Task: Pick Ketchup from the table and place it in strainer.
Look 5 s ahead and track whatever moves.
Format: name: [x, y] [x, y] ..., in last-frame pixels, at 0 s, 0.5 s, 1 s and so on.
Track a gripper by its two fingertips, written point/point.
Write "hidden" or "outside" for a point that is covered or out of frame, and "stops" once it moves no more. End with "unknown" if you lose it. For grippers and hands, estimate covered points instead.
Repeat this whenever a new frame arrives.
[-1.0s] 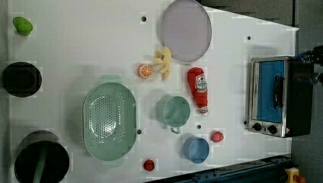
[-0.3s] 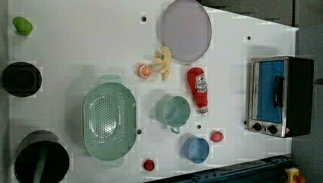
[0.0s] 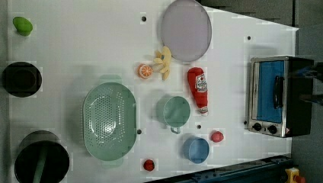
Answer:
red ketchup bottle: [198, 89] [198, 89] [198, 89] [198, 89] [198, 89] [199, 89] [215, 90] [231, 91] [247, 93] [198, 101] [150, 110]
black robot gripper: [290, 75]/[300, 98] [233, 84]/[251, 92] [216, 80]/[232, 79] [207, 84]/[223, 84] [198, 88]/[214, 88] [190, 93]/[206, 93] [205, 93]/[221, 94] [220, 94]/[236, 95] [235, 95]/[251, 96] [190, 104]/[205, 104] [145, 112]/[159, 113]

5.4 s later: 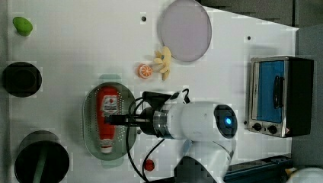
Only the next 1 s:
black robot gripper: [105, 120]/[118, 120] [128, 119]/[147, 120] [197, 89]/[218, 102]

